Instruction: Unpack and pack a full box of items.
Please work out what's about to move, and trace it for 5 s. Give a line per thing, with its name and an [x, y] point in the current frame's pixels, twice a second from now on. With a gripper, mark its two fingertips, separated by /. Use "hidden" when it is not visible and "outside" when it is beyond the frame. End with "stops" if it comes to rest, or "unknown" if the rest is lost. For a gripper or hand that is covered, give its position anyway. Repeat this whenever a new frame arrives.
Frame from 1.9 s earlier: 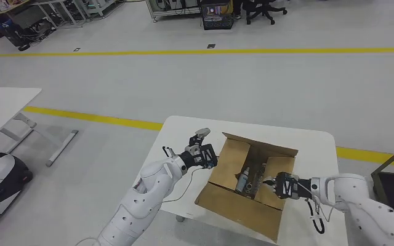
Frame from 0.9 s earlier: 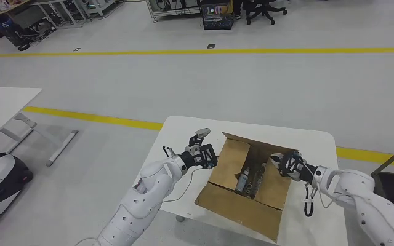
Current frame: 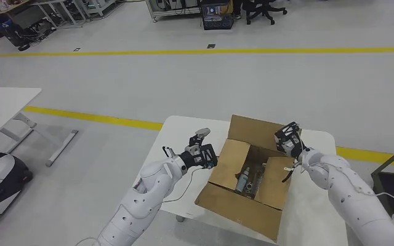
cardboard box: [249, 177] [249, 178] [249, 177] [249, 177] [249, 177] [248, 176] [245, 175] [243, 174] [240, 173] stops
clear plastic bottle: [259, 180] [259, 180] [259, 180] [259, 180] [259, 180] [258, 179] [255, 178] [253, 177] [250, 175] stops
small white bottle: [243, 180] [243, 180] [243, 180] [243, 180] [243, 180] [242, 180] [239, 180] [236, 179] [235, 176] [235, 172] hidden
round metal flange: [249, 188] [249, 188] [249, 188] [249, 188] [249, 188] [248, 187] [246, 187] [244, 186] [241, 185] stops
robot's left gripper: [206, 126]/[218, 158] [206, 126]/[218, 158] [206, 126]/[218, 158] [206, 126]/[218, 158] [206, 126]/[218, 158] [206, 126]/[218, 158] [206, 126]/[218, 158] [206, 126]/[218, 158] [209, 128]/[221, 160] [232, 139]/[233, 172] [230, 137]/[234, 171]
robot's right gripper: [273, 136]/[273, 136] [271, 141]/[271, 141] [274, 124]/[275, 124] [297, 130]/[297, 130] [294, 125]/[295, 125] [292, 126]/[292, 125] [320, 158]/[320, 158] [287, 165]/[287, 165] [278, 154]/[278, 154] [288, 143]/[289, 143] [282, 146]/[283, 146]

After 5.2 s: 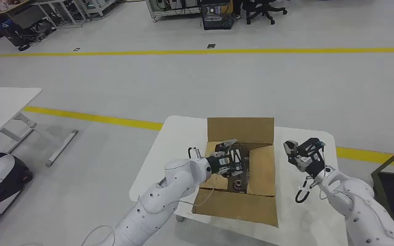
cardboard box: [238, 172] [238, 172] [238, 172] [238, 172] [238, 172] [237, 172] [236, 172] [244, 177] [251, 183] stops
clear plastic bottle: [247, 174] [247, 174] [247, 174] [247, 174] [247, 174] [246, 175] [245, 175] [251, 179] [260, 186] [262, 191] [260, 191]
round metal flange: [238, 184] [238, 184] [238, 184] [238, 184] [238, 184] [237, 184] [236, 184] [243, 189] [250, 197] [250, 201] [249, 202]
robot's left gripper: [232, 137]/[241, 173] [233, 139]/[251, 175] [225, 142]/[247, 172] [221, 153]/[244, 179] [216, 155]/[238, 182] [215, 156]/[234, 182] [214, 156]/[229, 174] [222, 164]/[222, 165] [230, 173]/[230, 174] [211, 158]/[230, 174] [183, 144]/[211, 162]
robot's right gripper: [282, 144]/[282, 143] [278, 144]/[278, 143] [276, 144]/[276, 144] [271, 143]/[272, 143] [276, 144]/[276, 144] [279, 144]/[279, 144] [279, 145]/[279, 145] [282, 145]/[282, 145] [286, 144]/[286, 144] [283, 147]/[283, 146] [279, 150]/[280, 149]

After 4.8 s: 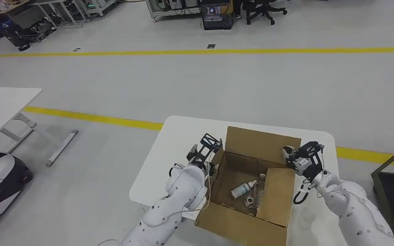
cardboard box: [251, 185] [249, 185] [249, 185] [249, 185] [246, 185] [238, 184] [235, 183] stops
clear plastic bottle: [260, 191] [260, 191] [260, 191] [260, 191] [257, 190] [246, 187] stops
small white bottle: [243, 189] [243, 189] [243, 189] [243, 189] [241, 189] hidden hidden hidden hidden [229, 191] [228, 191]
round metal flange: [249, 202] [249, 202] [249, 202] [249, 202] [247, 201] hidden hidden [238, 197] stops
robot's left gripper: [191, 146]/[219, 166] [178, 148]/[204, 165] [178, 151]/[203, 167] [197, 144]/[224, 165] [221, 152]/[247, 182] [235, 164]/[257, 198] [236, 169]/[261, 200] [249, 182]/[275, 196] [248, 182]/[273, 195] [245, 181]/[263, 176] [247, 184]/[265, 178]
robot's right gripper: [280, 149]/[280, 149] [278, 150]/[278, 150] [280, 146]/[280, 146] [301, 158]/[301, 158] [296, 179]/[296, 179] [272, 175]/[272, 175] [275, 175]/[275, 175] [273, 175]/[273, 175] [273, 174]/[273, 174] stops

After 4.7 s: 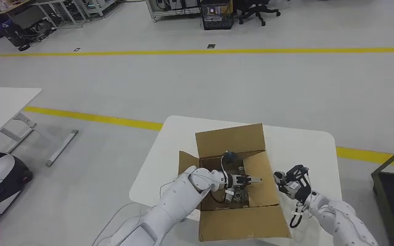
clear plastic bottle: [244, 186] [244, 187] [244, 188] [244, 188] [244, 188] [244, 188] [244, 188] [242, 189] [235, 192] [239, 190] [242, 188]
robot's left gripper: [243, 182]/[262, 179] [250, 182]/[266, 176] [262, 173]/[276, 169] [283, 174]/[303, 176] [286, 178]/[311, 184] [281, 175]/[301, 182] [249, 173]/[270, 182] [237, 174]/[264, 185] [232, 174]/[260, 184] stops
robot's right gripper: [272, 175]/[272, 175] [268, 176]/[269, 175] [266, 176]/[266, 176] [287, 169]/[288, 169] [302, 160]/[302, 160] [304, 165]/[318, 154] [281, 169]/[297, 152] [276, 172]/[284, 166] [283, 169]/[283, 169] [284, 170]/[284, 170] [286, 170]/[286, 170]

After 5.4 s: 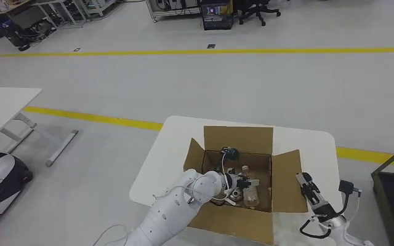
robot's left gripper: [233, 173]/[261, 183] [233, 173]/[261, 183] [233, 174]/[262, 183] [233, 174]/[263, 183] [234, 174]/[263, 183] [238, 179]/[268, 191] [237, 178]/[267, 187] [237, 179]/[265, 186] [246, 179]/[258, 182] stops
robot's right gripper: [296, 173]/[296, 173] [298, 172]/[301, 173] [316, 176]/[337, 176] [324, 172]/[326, 172] [325, 172]/[325, 172] [325, 172]/[325, 172] [325, 172]/[325, 172] [325, 172]/[325, 172] [325, 172]/[325, 172] [320, 172]/[321, 172] [306, 178]/[314, 175]

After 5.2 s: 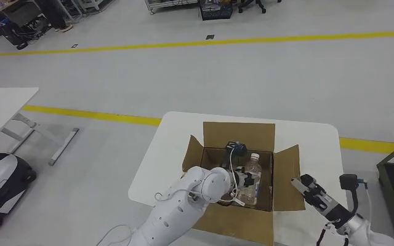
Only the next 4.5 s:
cardboard box: [241, 180] [239, 179] [245, 178] [251, 177] [257, 175] stops
clear plastic bottle: [251, 180] [249, 178] [237, 172] [225, 167] [212, 161] [204, 163] [195, 162] [167, 165] [173, 183] [178, 185]
round metal flange: [235, 194] [233, 192] [238, 190] [244, 189] [250, 188] stops
robot's left gripper: [246, 173]/[259, 178] [243, 172]/[256, 176] [242, 169]/[255, 173] [234, 157]/[247, 162] [206, 155]/[220, 160] [199, 157]/[212, 162] [189, 154]/[203, 158] [160, 159]/[172, 164] [169, 179]/[180, 184] [173, 179]/[183, 184]
robot's right gripper: [291, 181]/[300, 178] [289, 176]/[289, 176] [296, 172]/[296, 172] [309, 176]/[309, 177] [314, 178]/[314, 178] [313, 180]/[313, 180] [313, 180]/[313, 180] [310, 178]/[310, 178] [311, 179]/[311, 179] [313, 180]/[313, 180]

